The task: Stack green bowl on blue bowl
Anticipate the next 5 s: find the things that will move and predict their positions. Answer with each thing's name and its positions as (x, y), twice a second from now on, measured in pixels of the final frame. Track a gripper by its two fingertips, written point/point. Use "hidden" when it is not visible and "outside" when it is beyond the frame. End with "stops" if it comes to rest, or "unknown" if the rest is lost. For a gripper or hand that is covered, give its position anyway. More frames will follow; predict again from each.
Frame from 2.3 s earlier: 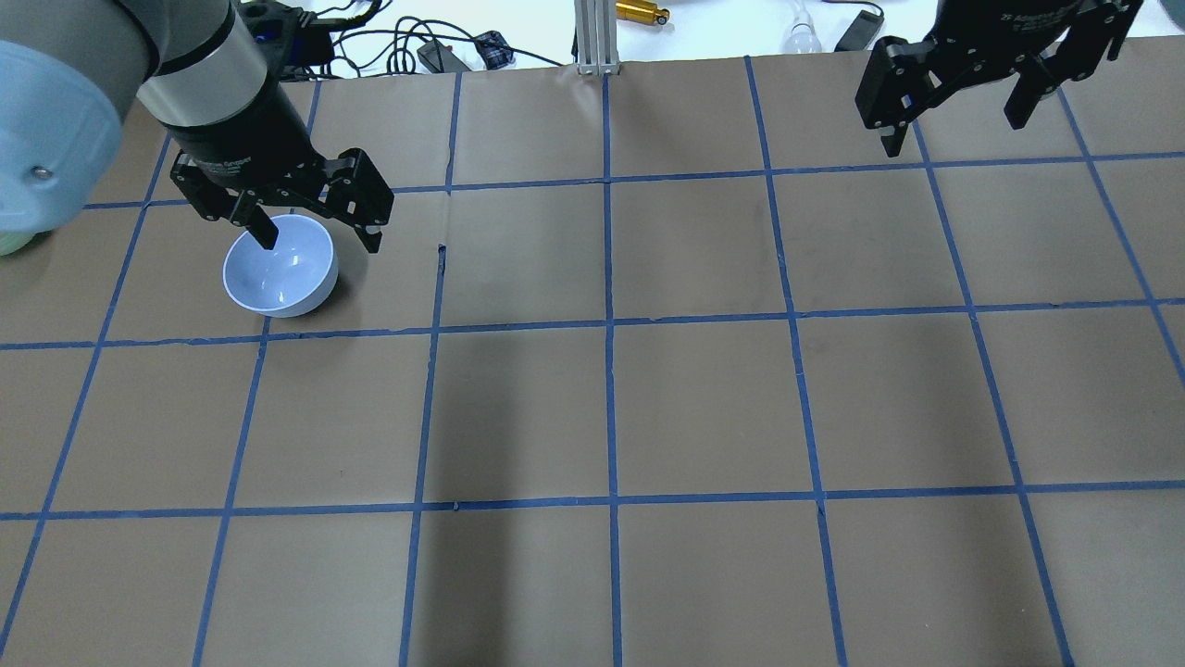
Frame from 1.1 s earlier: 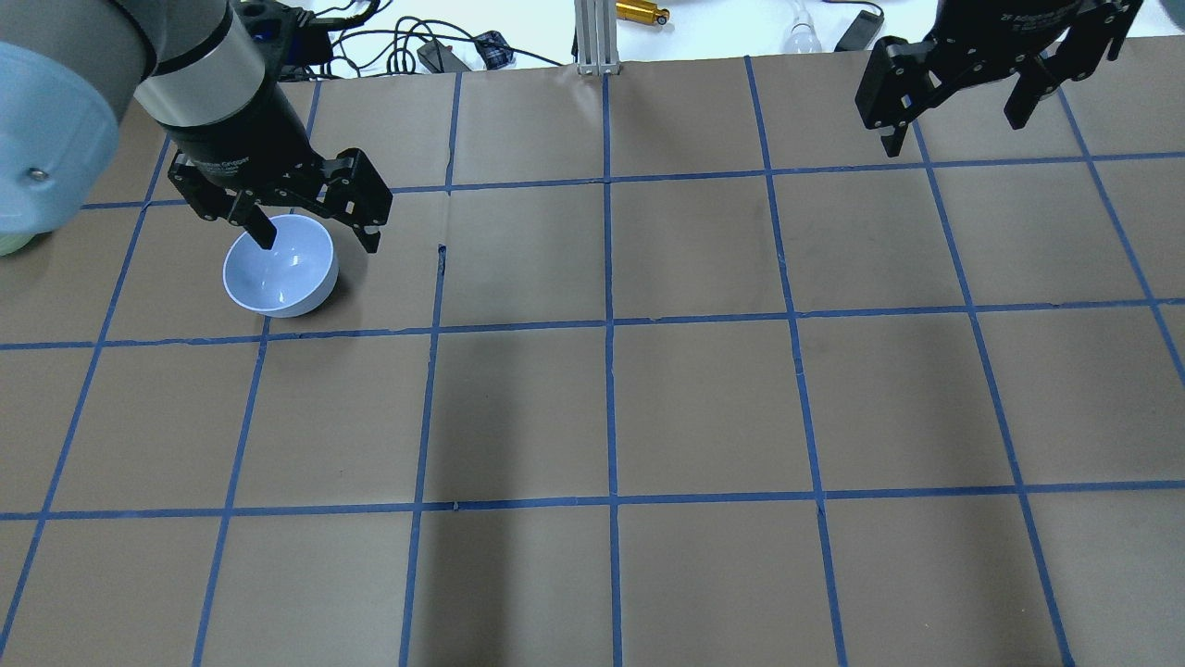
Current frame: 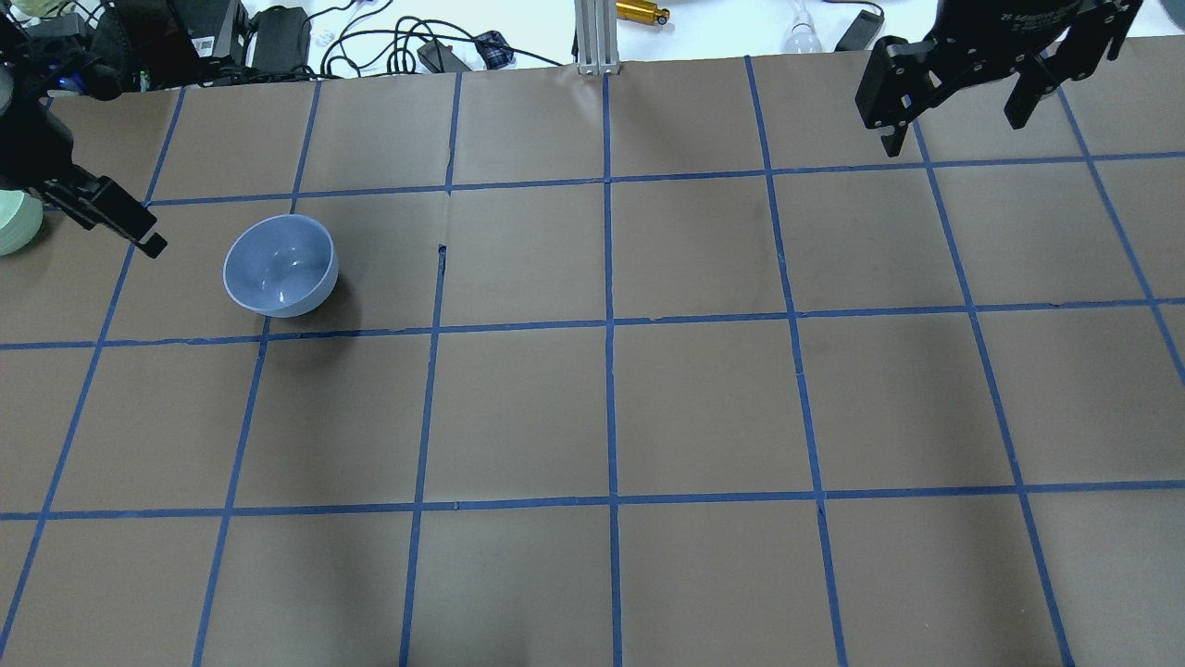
robot's left gripper: (96, 225)/(156, 250) (14, 236)/(51, 276) outside outside outside outside outside outside stops

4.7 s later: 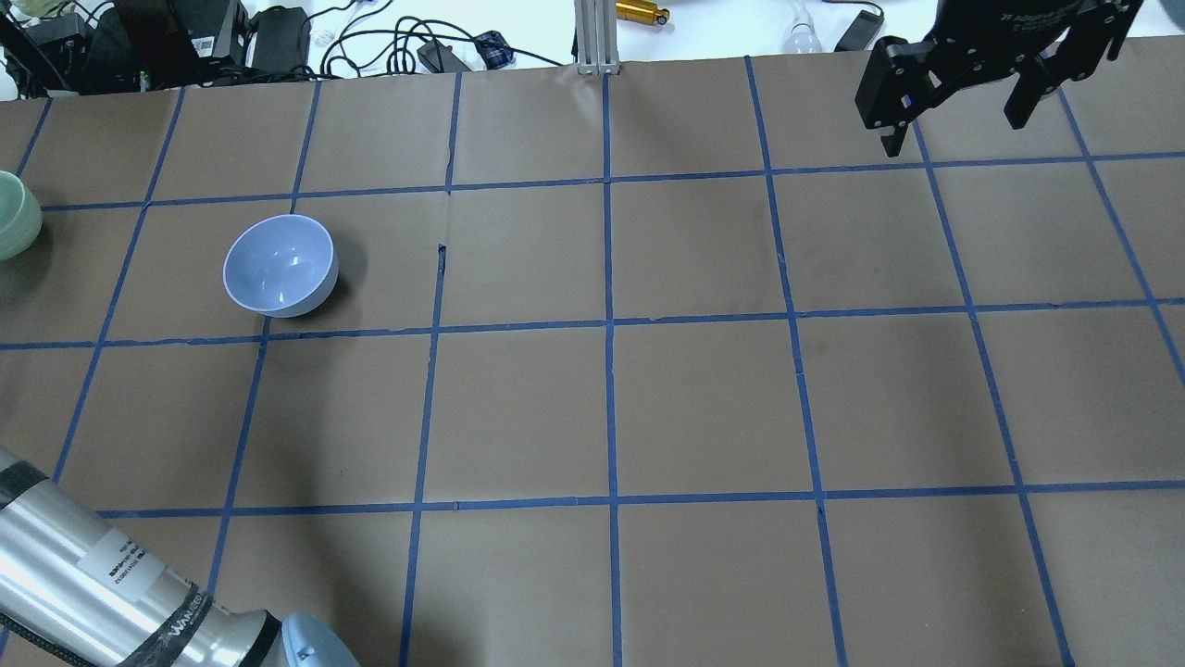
green bowl: (0, 217) (0, 212) (5, 194) (49, 163) (129, 178) (227, 221) (253, 236) (269, 251) (274, 261) stops
robot's left gripper: outside outside outside (29, 210)/(28, 213) (107, 231)/(106, 234) (212, 275)/(211, 278) (245, 292)/(244, 295) (250, 291)/(250, 304) (245, 247)/(251, 308) (260, 210)/(286, 273) (277, 204)/(336, 251)

